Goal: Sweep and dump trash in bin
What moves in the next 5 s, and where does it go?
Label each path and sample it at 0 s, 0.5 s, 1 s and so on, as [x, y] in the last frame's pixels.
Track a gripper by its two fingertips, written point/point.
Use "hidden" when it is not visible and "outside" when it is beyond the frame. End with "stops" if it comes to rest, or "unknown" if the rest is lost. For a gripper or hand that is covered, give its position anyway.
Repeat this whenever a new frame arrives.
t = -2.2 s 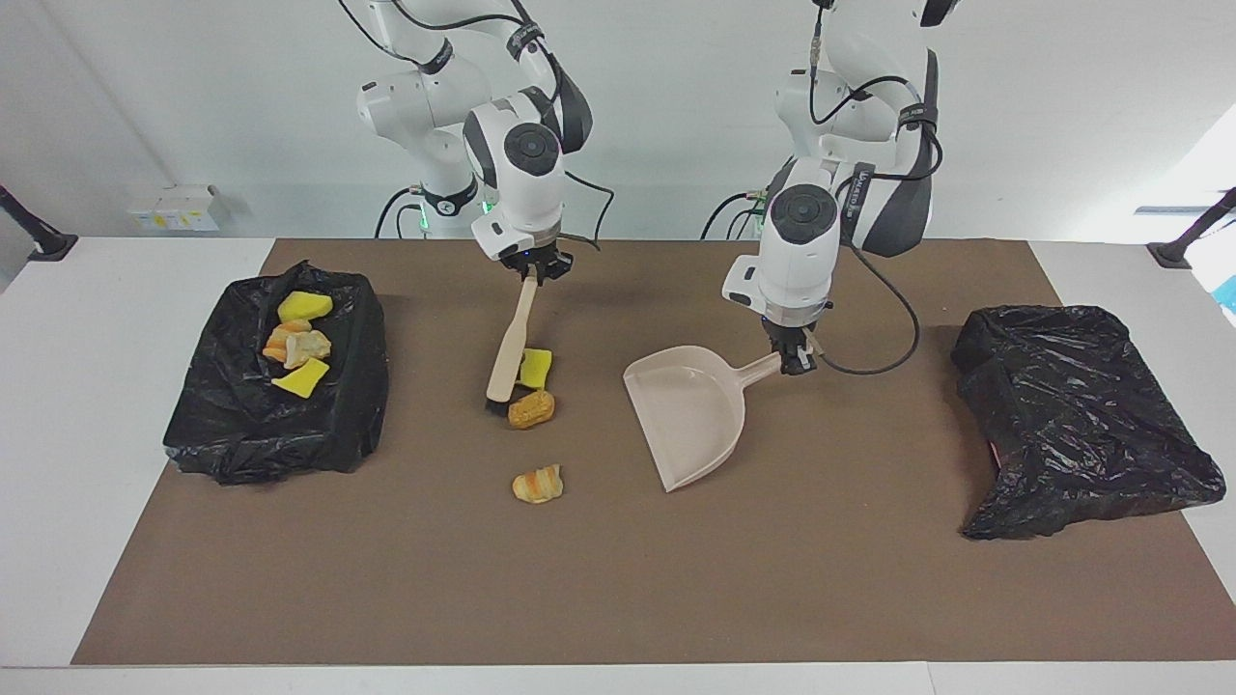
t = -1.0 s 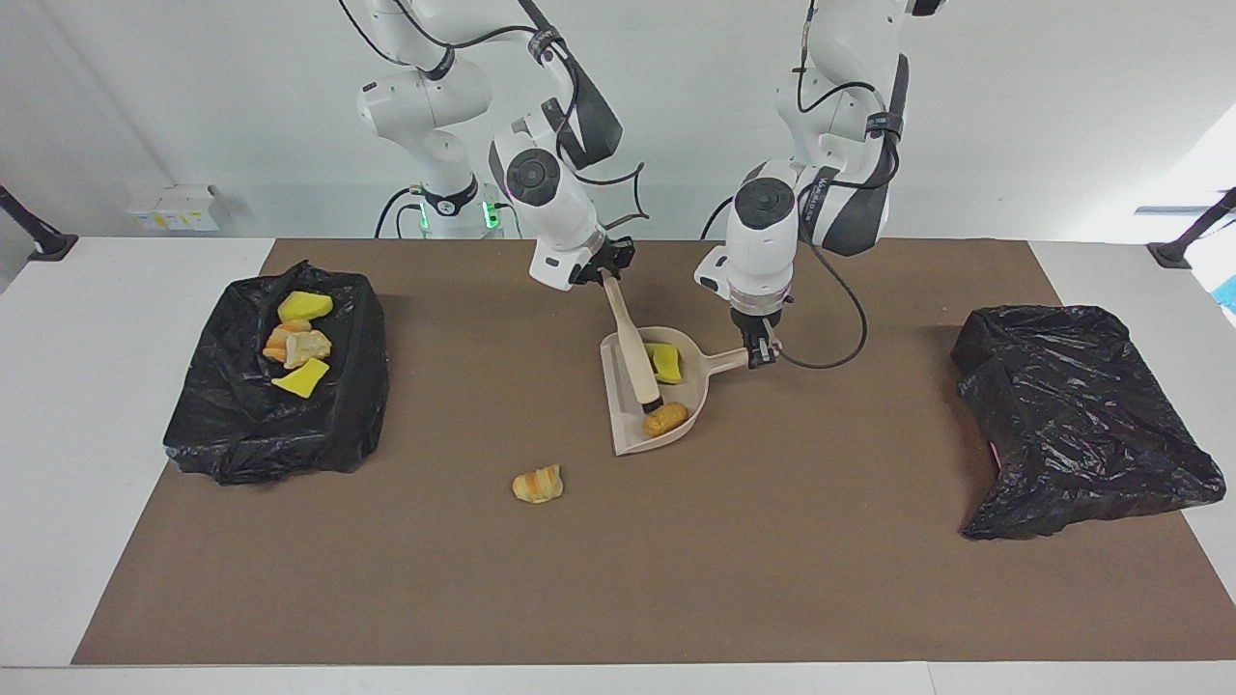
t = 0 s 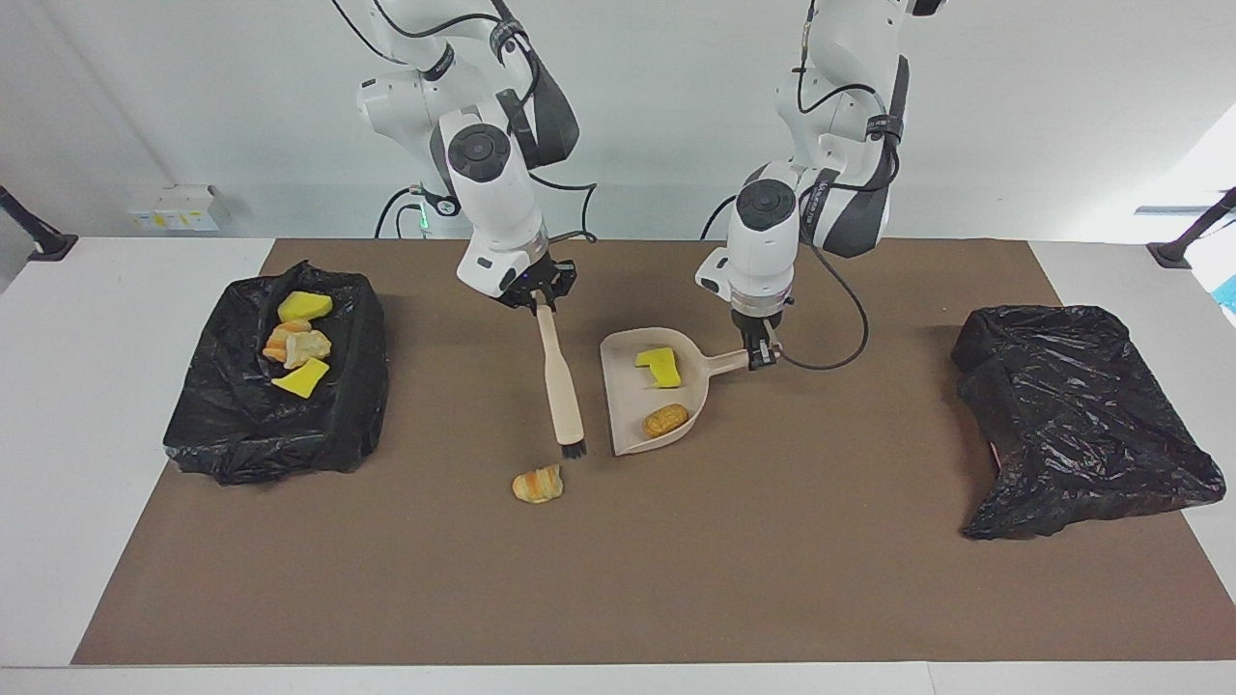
beige hand brush: [560, 382] [497, 437] [491, 469] [528, 459] [566, 439] [597, 415] [601, 404] [567, 382] [600, 340] [620, 293] [620, 279]
beige dustpan: [659, 384] [658, 389] [657, 398] [657, 398] [657, 398] [657, 399] [658, 402] [696, 406] [767, 395] [880, 377] [986, 371]
yellow sponge scrap: [659, 365] [658, 369] [657, 376] [657, 376] [657, 377] [658, 378] [659, 380] [698, 383] [767, 370] [877, 355] [978, 350]
golden brown bread roll: [666, 419] [670, 424] [678, 432] [679, 432] [681, 432] [685, 431] [691, 421] [729, 428] [802, 421] [915, 407] [1022, 402]
striped croissant piece: [537, 485] [537, 485] [539, 484] [561, 480] [605, 466] [645, 443] [656, 425] [693, 429] [762, 420] [870, 402] [974, 396]
robot's left gripper: [750, 354]/[755, 368] [749, 354]/[755, 368] [743, 348]/[752, 361] [742, 347]/[751, 359] [742, 347]/[751, 359] [744, 348]/[753, 361] [744, 351]/[753, 363] [784, 363]/[793, 376] [874, 357]/[883, 373] [997, 348]/[1006, 364] [1099, 339]/[1112, 355]
robot's right gripper: [535, 313]/[550, 309] [459, 365]/[475, 363] [463, 393]/[479, 392] [506, 380]/[521, 378] [549, 362]/[564, 358] [557, 348]/[570, 342] [558, 340]/[570, 332] [530, 311]/[544, 305] [582, 271]/[597, 268] [612, 225]/[625, 224] [609, 215]/[622, 215]

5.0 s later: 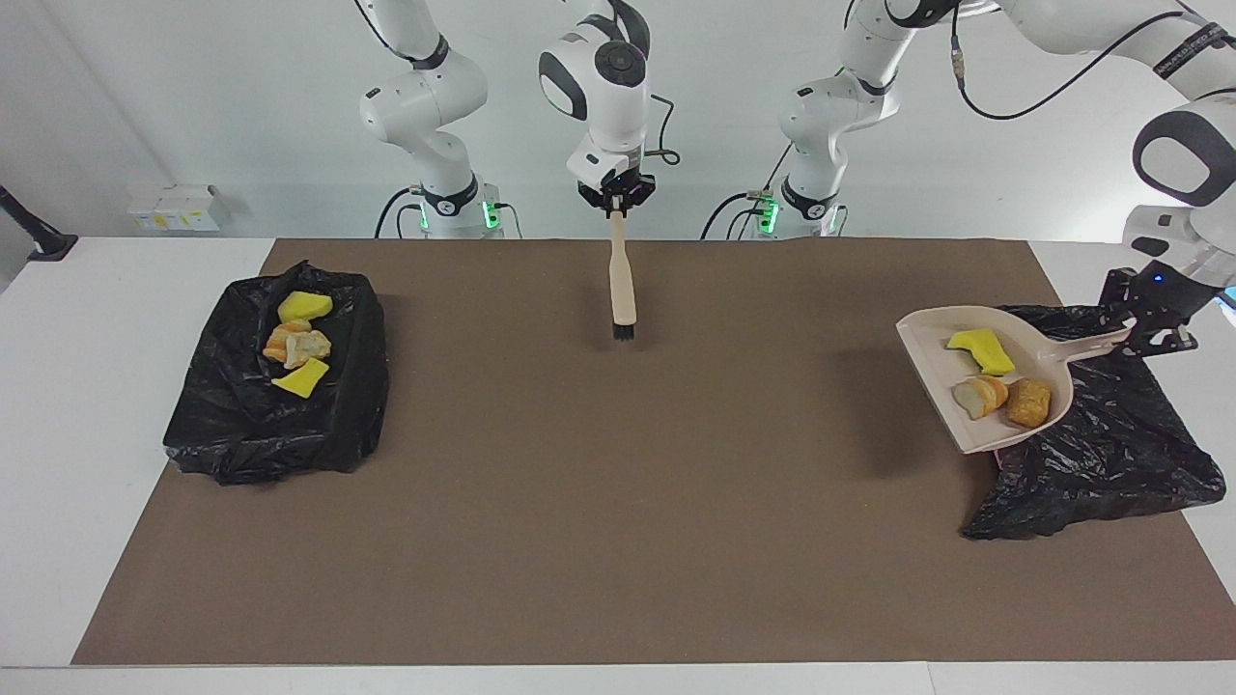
beige dustpan: [991, 371] [1069, 373] [1123, 378] [1151, 383] [1173, 372] [1182, 351] [1119, 357] [1042, 388] [966, 403] [868, 416] [752, 421]
yellow sponge scrap: [983, 349] [1058, 349] [1104, 355] [1111, 364] [1098, 380] [1094, 383] hidden hidden [1095, 382] stops
golden brown bread roll: [1027, 402] [1109, 400] [1145, 410] [1107, 444] [1083, 461] stops
striped croissant piece: [979, 396] [1056, 399] [1094, 410] [1065, 428] [1045, 436] [1045, 436] [1045, 436] hidden hidden [1045, 436] [1045, 436]
robot's left gripper: [1104, 338]/[1117, 354] [1209, 324]/[1225, 340] outside outside outside outside [1222, 243]/outside [1115, 282]/[1139, 292] [998, 298]/[1020, 303] [880, 306]/[901, 310] [741, 326]/[759, 329]
robot's right gripper: [610, 215]/[623, 215] [625, 224]/[637, 224] [627, 228]/[639, 227] [626, 228]/[638, 228] [625, 228]/[639, 228] [619, 230]/[649, 230] [601, 255]/[644, 259] [551, 287]/[600, 296] [477, 307]/[534, 314] [402, 286]/[466, 295] [351, 271]/[420, 279]

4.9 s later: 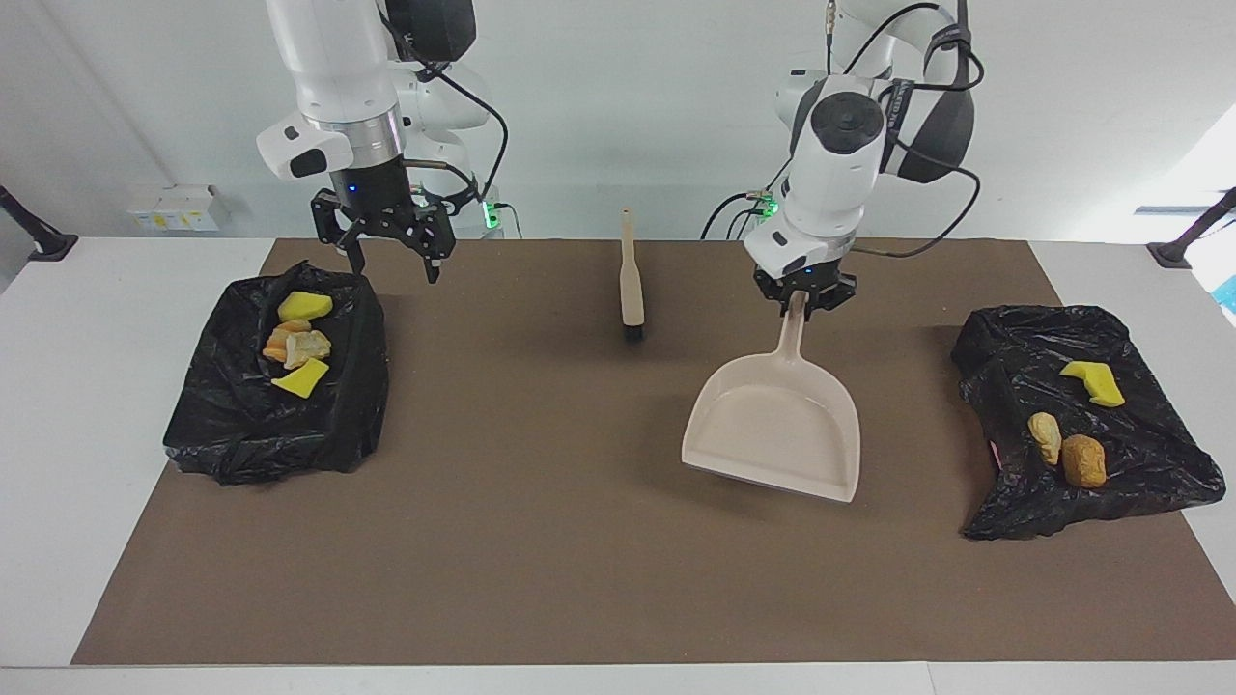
beige dustpan: [774, 419] [689, 428] [634, 434] [644, 434] stops
robot's left gripper: [782, 314]/[801, 318] [661, 347]/[678, 350] [637, 339]/[654, 342] [636, 345]/[656, 345] [670, 365]/[721, 361] [755, 400]/[804, 387] [848, 394]/[901, 385] [925, 368]/[985, 366] [950, 334]/[1014, 338] [964, 316]/[1031, 320] [963, 281]/[1031, 285]
robot's right gripper: [362, 270]/[430, 279] [335, 266]/[406, 274] [337, 270]/[408, 276] [330, 273]/[403, 274] [334, 269]/[407, 270] [330, 254]/[401, 257] [334, 250]/[405, 253] [325, 246]/[396, 250] [317, 246]/[387, 251] stops

